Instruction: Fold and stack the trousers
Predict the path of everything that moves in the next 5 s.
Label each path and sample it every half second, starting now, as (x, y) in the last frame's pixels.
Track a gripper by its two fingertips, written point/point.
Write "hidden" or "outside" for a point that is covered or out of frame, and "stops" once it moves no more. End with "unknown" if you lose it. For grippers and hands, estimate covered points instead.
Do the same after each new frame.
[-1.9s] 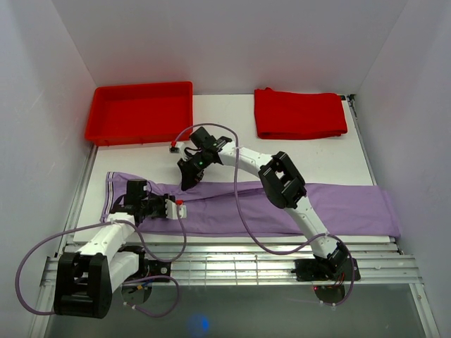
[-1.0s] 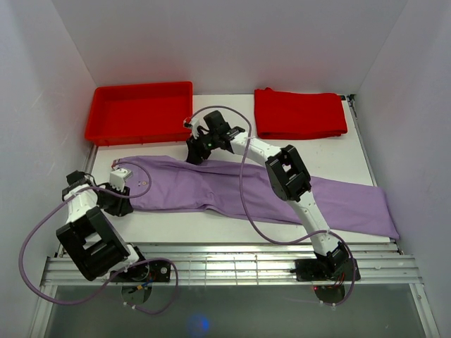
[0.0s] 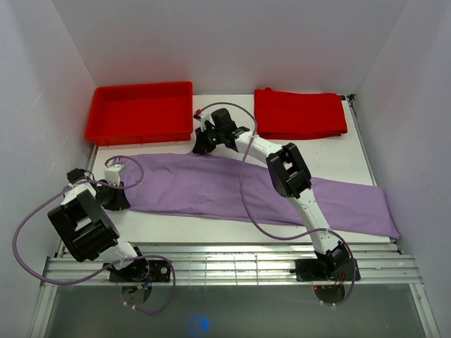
purple trousers: (245, 192) (245, 199) (240, 200) (238, 199) (234, 194) (228, 190) (222, 187) (222, 187) (223, 187) (230, 189) (229, 189)
robot's left gripper: (127, 206)/(128, 206) (116, 210)/(117, 210) (106, 181)/(117, 184) (124, 176)/(133, 176) (117, 176)/(125, 176) (102, 185)/(111, 184) (100, 187)/(109, 186) (100, 188)/(109, 186) (100, 188)/(110, 186) (114, 190)/(123, 189) (129, 191)/(139, 191)
robot's right gripper: (194, 151)/(194, 151) (192, 154)/(192, 154) (182, 156)/(190, 147) (243, 167)/(249, 162) (294, 198)/(301, 194) (293, 173)/(304, 165) (354, 180)/(370, 180) (352, 190)/(366, 191) (352, 191)/(352, 191) (377, 181)/(377, 181) (355, 161)/(355, 161)

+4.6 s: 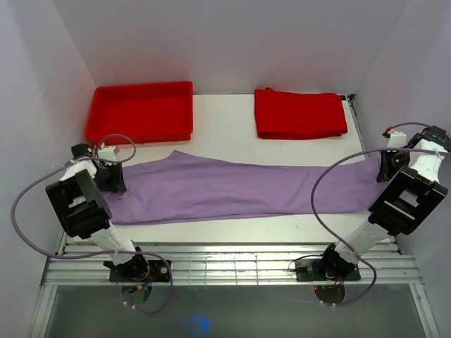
purple trousers: (233, 189) (228, 189) (218, 189) (210, 189) (207, 189) (205, 189) stops
robot's left gripper: (117, 190)/(126, 189) (129, 192)/(139, 191) (123, 177)/(142, 178) (127, 187)/(146, 187) (127, 186)/(146, 185) (127, 186)/(146, 186) (128, 188)/(147, 187) (131, 185)/(149, 185) (144, 171)/(157, 172) (149, 182)/(160, 181) (152, 186)/(162, 185)
robot's right gripper: (378, 180)/(378, 180) (350, 161)/(350, 161) (284, 159)/(284, 159) (253, 165)/(253, 165) (234, 176)/(234, 176) (222, 177)/(222, 177) (212, 182)/(213, 182) (204, 187)/(214, 180) (254, 175)/(260, 171) (304, 172)/(310, 172) (292, 190)/(298, 192)

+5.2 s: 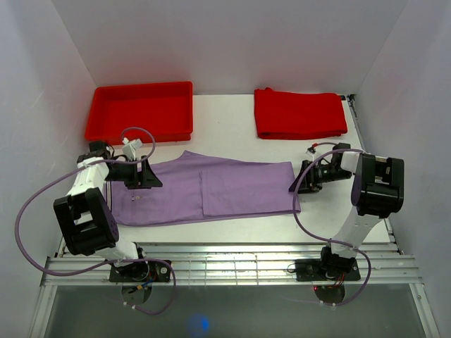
purple trousers: (202, 189) (209, 189) (250, 185) (234, 185) (222, 186) (215, 187) (211, 188) (209, 188) stops
robot's left gripper: (152, 186)/(162, 184) (143, 184)/(157, 181) (135, 190)/(147, 186) (147, 198)/(154, 194) (158, 198)/(161, 196) (162, 200)/(162, 200) (162, 200)/(162, 200) (162, 200)/(162, 200) (162, 200)/(162, 200) (162, 200)/(162, 200) (135, 188)/(138, 184)
robot's right gripper: (289, 190)/(294, 192) (299, 190)/(299, 190) (333, 176)/(333, 176) (285, 164)/(285, 164) (238, 160)/(238, 160) (206, 169)/(206, 169) (186, 176)/(186, 176) (173, 180)/(173, 180) (166, 188)/(166, 188) (158, 189)/(163, 191) (175, 167)/(184, 167)

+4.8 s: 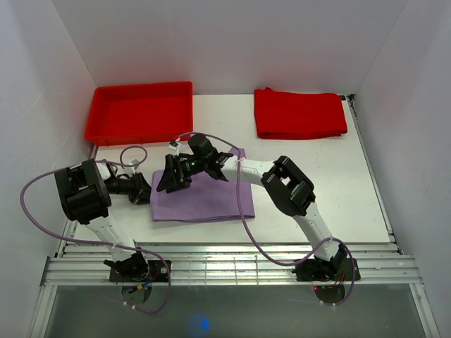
purple trousers: (205, 188) (205, 188) (205, 188) (204, 187) (204, 187) (204, 187) (206, 187) (218, 177) (225, 170) stops
robot's left gripper: (158, 199)/(160, 197) (133, 181)/(136, 178) (168, 175)/(168, 175) (170, 170)/(170, 170) (145, 170)/(159, 166) (151, 199)/(163, 193) (156, 201)/(163, 197) (172, 191)/(175, 188) (165, 186)/(178, 176) (175, 195)/(190, 188) (183, 194)/(190, 189)
robot's right gripper: (157, 189)/(166, 190) (198, 155)/(207, 150) (230, 193)/(238, 190) (234, 199)/(242, 196) (256, 185)/(269, 181) (256, 196)/(270, 199) (242, 197)/(254, 202) (262, 187)/(262, 187) (268, 176)/(283, 182) (265, 179)/(279, 185) (260, 178)/(271, 183)

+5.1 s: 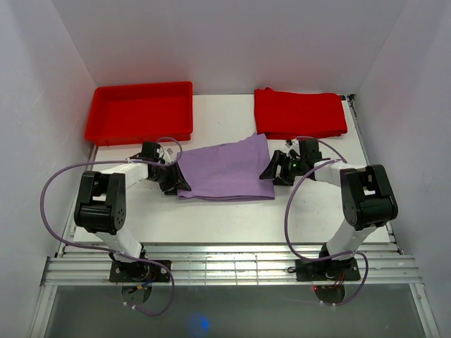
purple trousers: (226, 170) (228, 170) (229, 170) (233, 170) (245, 165) (263, 136) (290, 110) (304, 100) (302, 100) (304, 110) (308, 117)
robot's left gripper: (183, 193)/(190, 189) (186, 192)/(191, 189) (188, 192)/(192, 190) (191, 189)/(194, 188) (205, 174)/(209, 174) (220, 134)/(224, 134) (252, 98)/(256, 99) (268, 98)/(271, 99) (262, 85)/(263, 86) (267, 134)/(271, 136) (271, 128)/(280, 131)
robot's right gripper: (260, 178)/(271, 183) (263, 185)/(278, 191) (269, 190)/(272, 192) (275, 188)/(275, 188) (287, 171)/(287, 171) (299, 136)/(299, 136) (341, 95)/(341, 95) (350, 86)/(350, 86) (346, 89)/(346, 89) (346, 115)/(346, 115) (361, 112)/(361, 112)

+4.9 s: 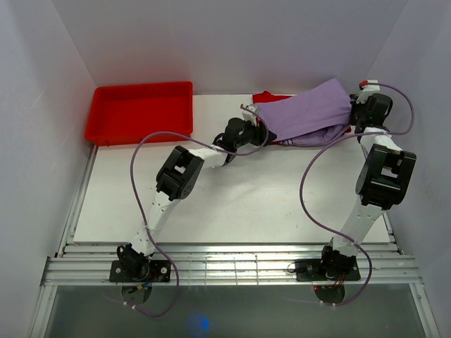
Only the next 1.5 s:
robot's left gripper: (268, 133)/(277, 136) (270, 128)/(281, 131) (237, 119)/(253, 120) (174, 144)/(193, 145)
robot's right gripper: (353, 113)/(353, 113) (358, 124)/(362, 126) (345, 124)/(362, 133) (340, 151)/(363, 149)

